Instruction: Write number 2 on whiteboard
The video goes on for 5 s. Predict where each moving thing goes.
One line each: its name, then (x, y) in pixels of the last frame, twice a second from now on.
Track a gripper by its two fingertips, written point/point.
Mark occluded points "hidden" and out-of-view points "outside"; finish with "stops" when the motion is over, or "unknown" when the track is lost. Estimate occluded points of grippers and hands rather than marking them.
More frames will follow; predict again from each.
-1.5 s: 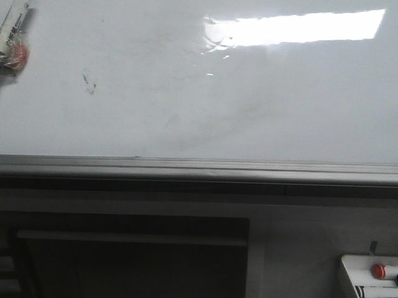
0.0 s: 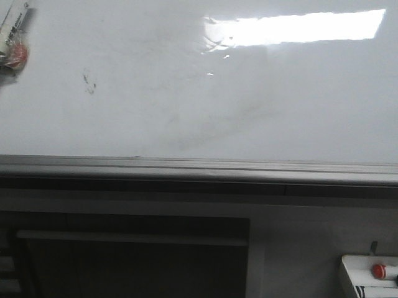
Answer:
black marker with taped red magnet: (10, 34) (10, 34) (10, 34) (10, 34) (10, 34) (10, 34) (7, 34) (4, 22) (81, 19) (100, 19) (105, 17)
left gripper: outside outside outside outside outside (26, 84)/(11, 32) (12, 87)/(14, 43) outside (50, 73)/(45, 34) (65, 79)/(61, 37) (72, 74)/(67, 34)
right gripper: outside outside outside outside outside outside outside outside outside (260, 18)/(270, 14) (153, 21)/(150, 0)

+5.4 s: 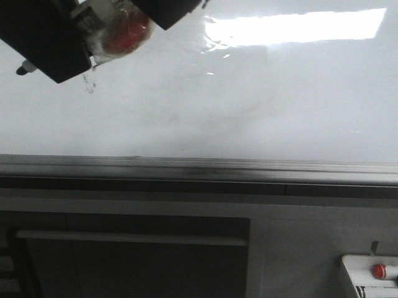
black marker with taped red magnet: (108, 14) (113, 7) (259, 18) (360, 25) (277, 11) (223, 22) (239, 71) (228, 50) (216, 29) (208, 22) (206, 22)
left gripper: (76, 71)/(70, 31) (82, 68)/(75, 26) outside outside outside outside outside outside outside (63, 62)/(71, 25) (182, 87)/(174, 45)
right gripper: (157, 19)/(153, 0) (164, 10)/(159, 0) outside outside (318, 10)/(307, 2) (238, 19)/(254, 22) (254, 66)/(270, 71) (256, 45)/(261, 42) (258, 25)/(253, 12) (253, 20)/(248, 4) (251, 20)/(248, 1)

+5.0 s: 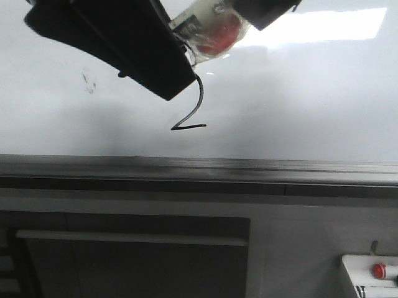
black marker with taped red magnet: (206, 22) (208, 24) (209, 25) (157, 19) (77, 9) hidden (1, 48) stops
left gripper: (182, 87)/(174, 45) (179, 84)/(174, 46) (177, 80)/(173, 47) (130, 64)/(126, 35) (61, 43)/(55, 17) outside outside outside outside outside outside
right gripper: (251, 20)/(248, 1) (256, 23)/(253, 3) (262, 27)/(258, 4) (265, 29)/(261, 5) outside outside outside outside outside outside outside

